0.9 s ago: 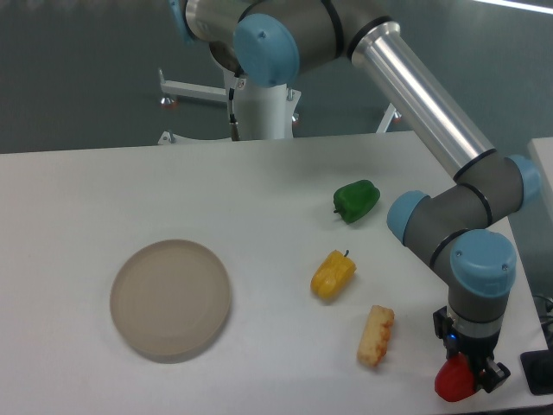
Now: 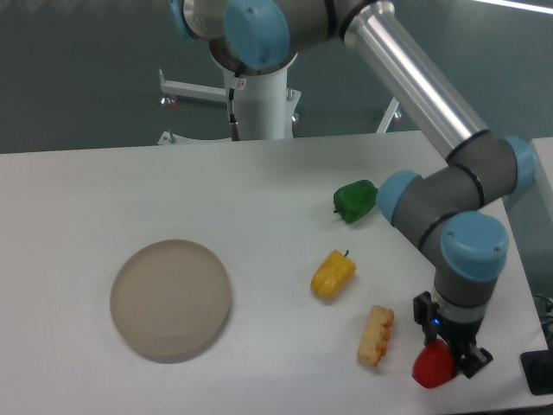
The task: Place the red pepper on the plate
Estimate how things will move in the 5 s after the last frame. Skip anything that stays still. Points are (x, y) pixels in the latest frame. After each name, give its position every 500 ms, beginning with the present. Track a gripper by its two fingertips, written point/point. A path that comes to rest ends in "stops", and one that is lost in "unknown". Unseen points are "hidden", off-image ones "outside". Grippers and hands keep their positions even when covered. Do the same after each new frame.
red bell pepper: (435, 363) (357, 322) (270, 295) (195, 286) (170, 283) (171, 282) (171, 283) stops
gripper: (453, 366)/(435, 347) (383, 317)/(364, 301) (283, 290)/(262, 277) (200, 286)/(180, 278) (182, 281)/(165, 272) (185, 279)/(168, 271) (185, 280)/(169, 272) (185, 282)/(169, 273) (185, 283)/(169, 274) (190, 284)/(162, 270) (207, 268)/(166, 248)

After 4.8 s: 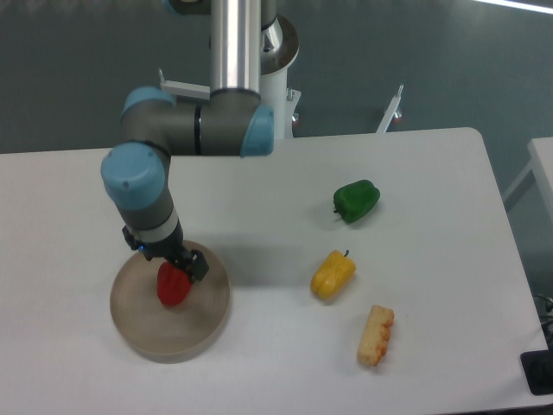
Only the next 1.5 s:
gripper: (193, 283)/(154, 263) (266, 259)/(226, 233) (371, 252)/(332, 222) (380, 254)/(342, 223)

